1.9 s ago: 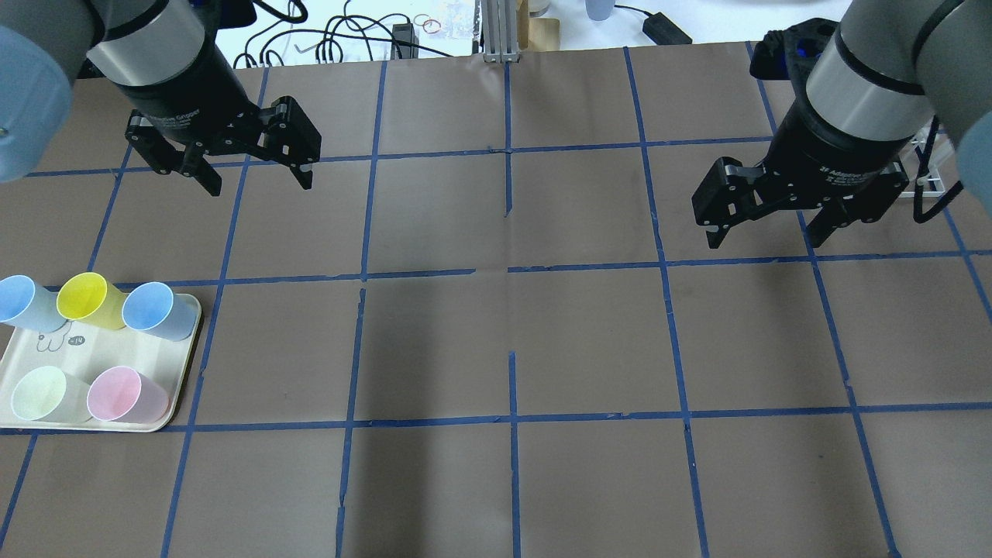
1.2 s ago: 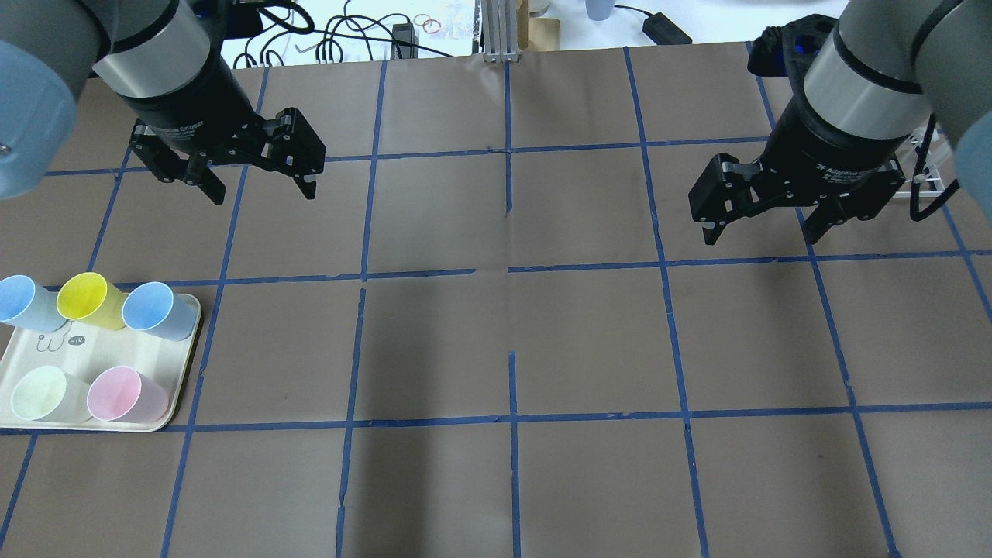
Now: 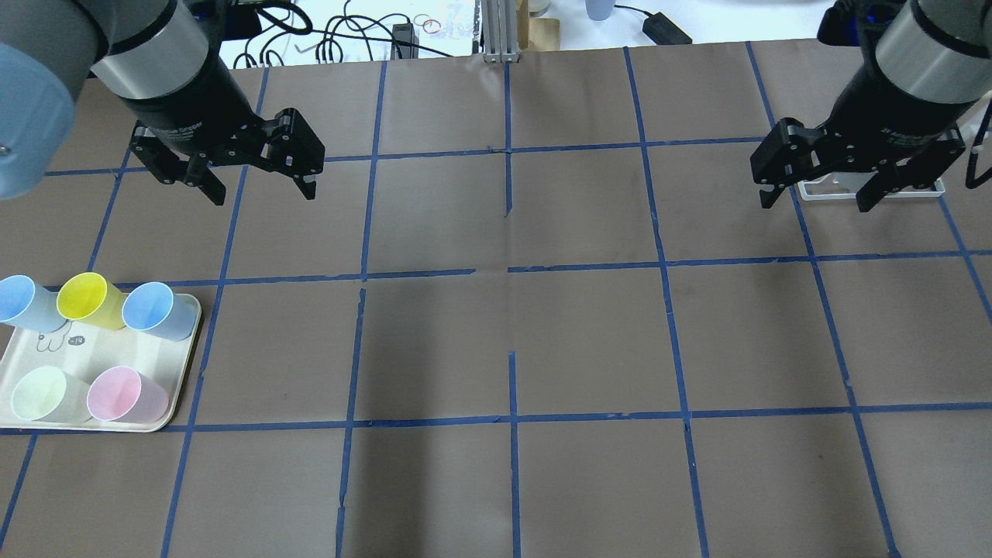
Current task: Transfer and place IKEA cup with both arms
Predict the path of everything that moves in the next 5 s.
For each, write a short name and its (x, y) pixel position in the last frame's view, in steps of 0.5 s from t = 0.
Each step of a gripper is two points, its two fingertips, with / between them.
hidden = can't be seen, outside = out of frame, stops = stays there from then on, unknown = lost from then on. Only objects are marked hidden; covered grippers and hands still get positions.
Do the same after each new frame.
robot's right gripper: (767, 202)/(855, 205) (826, 168)/(910, 162) (854, 156)/(931, 140) (848, 161)/(918, 143) (837, 165)/(901, 145) (842, 168)/(904, 146) (846, 157)/(908, 134) (844, 155)/(906, 130) (842, 156)/(902, 131) (846, 157)/(900, 134) (852, 155)/(893, 138)

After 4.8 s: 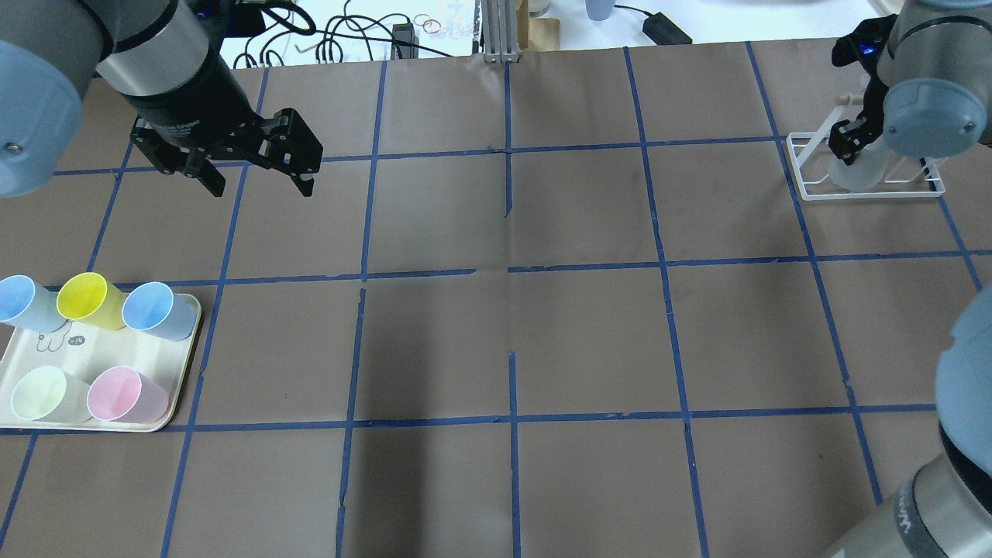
white plastic cup: (863, 160) (870, 154) (880, 146) (903, 130) (841, 138) (688, 159) (532, 158) (459, 145) (440, 142) stops
robot's left gripper: (226, 191)/(306, 191) (225, 191)/(306, 190) (226, 191)/(306, 191) (226, 191)/(307, 189) (225, 179)/(306, 175) (205, 202)/(276, 186) (245, 235)/(278, 192) (311, 243)/(311, 186) (367, 243)/(360, 183) (401, 239)/(393, 177) (404, 224)/(393, 161)
robot's right gripper: (850, 156)/(895, 137) (855, 152)/(897, 134) (869, 138)/(913, 119) (896, 122)/(944, 101) (861, 124)/(913, 107) (680, 149)/(730, 152) (527, 129)/(570, 163) (459, 113)/(485, 169) (462, 114)/(470, 175) stops

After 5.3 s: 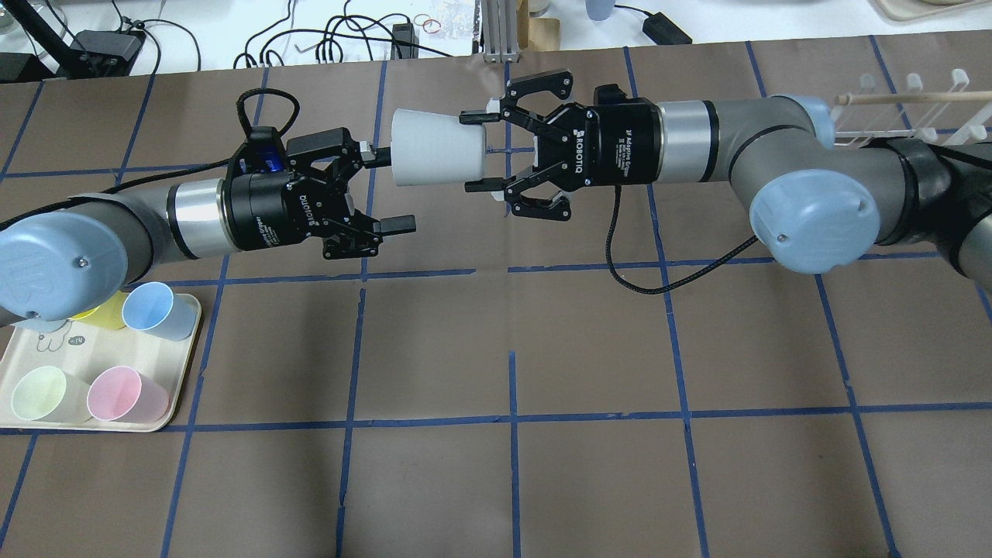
white plastic cup: (439, 147) (439, 150) (439, 150) (439, 149) (439, 149) (432, 158) (396, 196) (243, 257) (90, 319) hidden hidden
robot's left gripper: (417, 221)/(405, 157) (430, 217)/(420, 160) (431, 203)/(421, 154) (432, 182)/(430, 171) (429, 177)/(429, 174) (428, 177)/(428, 174) (395, 223)/(395, 221) (267, 291)/(268, 290) (67, 324)/(69, 323) outside outside
robot's right gripper: (461, 122)/(466, 182) (461, 125)/(466, 184) (461, 126)/(466, 185) (461, 126)/(466, 185) (461, 123)/(467, 183) (479, 86)/(484, 175) (565, 50)/(568, 138) (602, 100)/(632, 178) (655, 182)/(719, 236) (692, 227)/(776, 251) (699, 232)/(785, 243)

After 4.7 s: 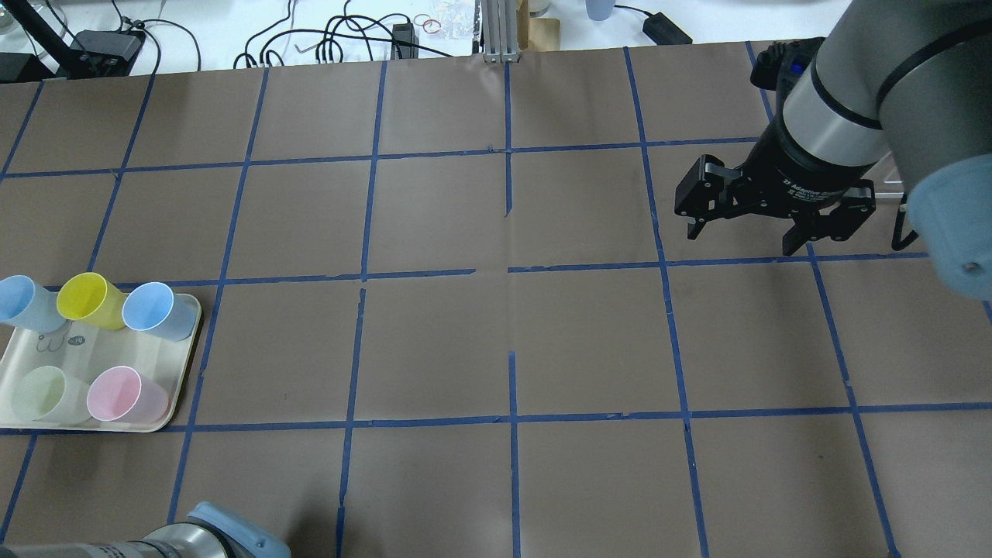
robot's right gripper: (696, 231)/(781, 247) (701, 230)/(786, 241) (706, 228)/(791, 238) (718, 226)/(803, 239) (712, 228)/(798, 241) (705, 232)/(791, 242) stops

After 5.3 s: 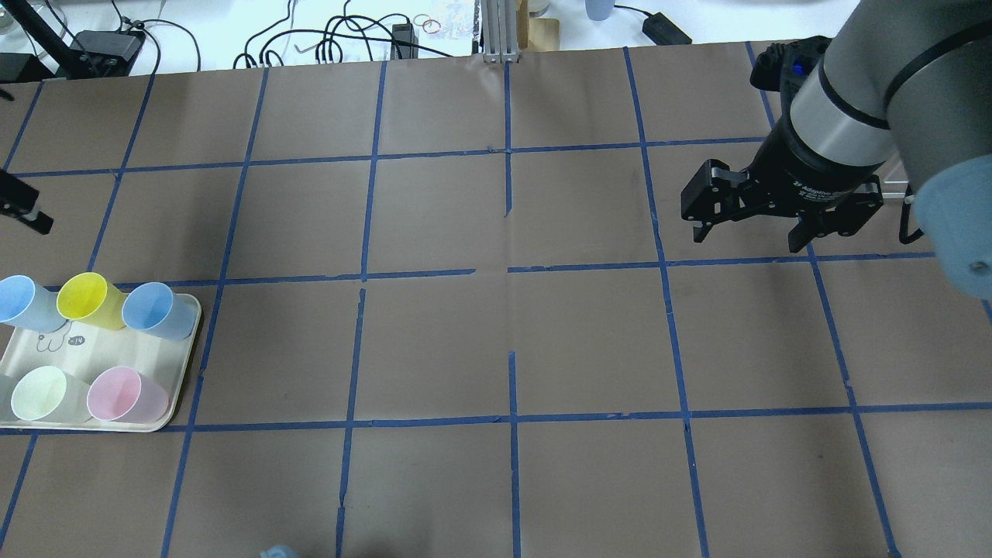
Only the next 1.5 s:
robot's left gripper: outside/(47, 231) (122, 192)/(201, 185) (205, 188)/(286, 183) (215, 184)/(296, 179)

